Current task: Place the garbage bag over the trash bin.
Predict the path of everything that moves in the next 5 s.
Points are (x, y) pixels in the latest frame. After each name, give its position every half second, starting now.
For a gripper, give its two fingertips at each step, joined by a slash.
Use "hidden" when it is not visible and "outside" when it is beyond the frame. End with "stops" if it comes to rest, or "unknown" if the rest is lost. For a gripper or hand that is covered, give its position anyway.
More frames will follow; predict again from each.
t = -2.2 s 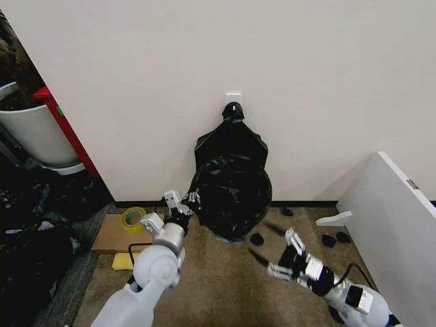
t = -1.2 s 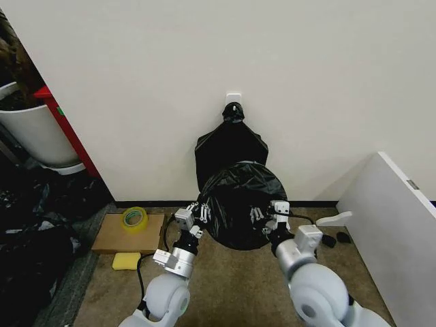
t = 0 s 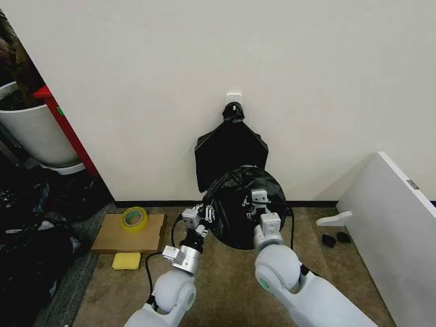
black garbage bag: (245, 207) (252, 212) (249, 212) (248, 212) (249, 211) (249, 211) (251, 211) (252, 212) (247, 210) (243, 208) (238, 206)
robot's left gripper: (211, 192)/(212, 192) (218, 195)/(219, 195) (219, 196)/(220, 196) (213, 192)/(214, 192) (215, 192)/(216, 192) (215, 191)/(216, 191) (216, 192)/(217, 193) (215, 192)/(216, 193) (217, 195)/(218, 195) (215, 194)/(216, 194) (202, 187)/(203, 187)
robot's right gripper: (249, 186)/(249, 186) (253, 183)/(253, 183) (259, 184)/(259, 184) (243, 205)/(243, 205) (236, 220)/(236, 220) (248, 207)/(248, 207) (235, 204)/(234, 204) (248, 204)/(248, 204) (245, 185)/(245, 185) (250, 185)/(250, 185) (214, 188)/(207, 193)

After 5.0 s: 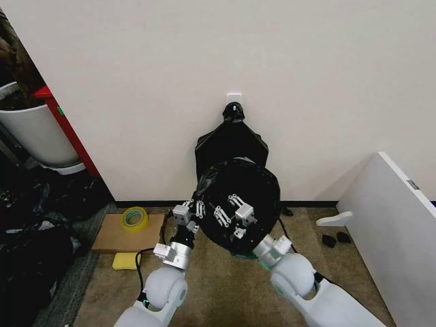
black garbage bag: (238, 206) (219, 197) (207, 190) (206, 188) (205, 187) (210, 187) (215, 201) (219, 214) (218, 228) (215, 230) (216, 233)
round trash bin: (238, 208) (220, 200) (209, 194) (207, 193) (206, 191) (211, 190) (216, 202) (220, 214) (221, 225) stops
robot's left gripper: (202, 187)/(203, 187) (178, 186)/(179, 185) (176, 186)/(177, 186) (171, 185)/(172, 184) (172, 185)/(173, 185) (177, 186)/(178, 186) (177, 188)/(178, 187) (185, 186)/(186, 185) (194, 199)/(195, 200) (189, 197)/(190, 198) (196, 201)/(196, 202)
robot's right gripper: (214, 188)/(207, 193) (269, 209)/(242, 211) (261, 216)/(233, 218) (259, 215)/(230, 220) (253, 211)/(226, 221) (257, 211)/(233, 221) (260, 211)/(240, 227) (282, 196)/(265, 213) (287, 179)/(265, 187) (272, 193)/(252, 209) (274, 195)/(254, 210)

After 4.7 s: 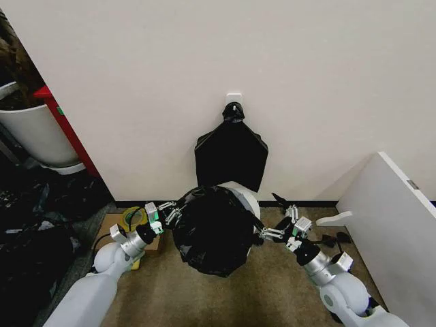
black garbage bag: (214, 230) (217, 235) (212, 230) (210, 231) (208, 228) (211, 227) (213, 224) (214, 219) (215, 226) (216, 232) (219, 235)
round trash bin: (218, 226) (222, 230) (218, 225) (216, 227) (213, 224) (215, 223) (217, 221) (218, 218) (217, 228) (217, 238) (219, 241)
robot's left gripper: (192, 198)/(192, 198) (195, 200)/(195, 201) (189, 195)/(189, 196) (187, 197)/(188, 197) (185, 194)/(186, 194) (187, 191)/(188, 192) (188, 189)/(188, 190) (187, 184)/(187, 185) (184, 190)/(184, 191) (187, 210)/(188, 210) (194, 226)/(194, 225)
robot's right gripper: (271, 195)/(251, 212) (278, 196)/(257, 210) (283, 189)/(263, 205) (264, 196)/(247, 198) (250, 200)/(242, 203) (246, 203)/(245, 203) (257, 199)/(256, 199) (262, 194)/(262, 194) (285, 175)/(278, 177) (281, 178)/(256, 188) (282, 181)/(253, 192)

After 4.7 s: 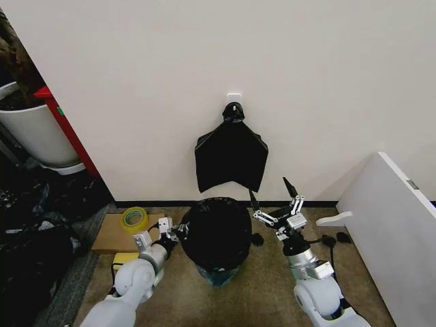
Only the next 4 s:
black garbage bag: (217, 235) (220, 235) (223, 234) stops
round trash bin: (217, 242) (220, 241) (223, 240) stops
robot's left gripper: (190, 220)/(190, 220) (193, 226)/(196, 225) (180, 213)/(194, 210) (173, 227)/(192, 221) (178, 218)/(197, 213) (178, 207)/(198, 204) (146, 176)/(177, 178) (133, 175)/(164, 173) unknown
robot's right gripper: (282, 179)/(253, 191) (282, 180)/(253, 192) (283, 181)/(254, 192) (284, 184)/(254, 194) (285, 185)/(255, 195) (288, 185)/(258, 195) (313, 183)/(281, 187) (327, 194)/(293, 197) unknown

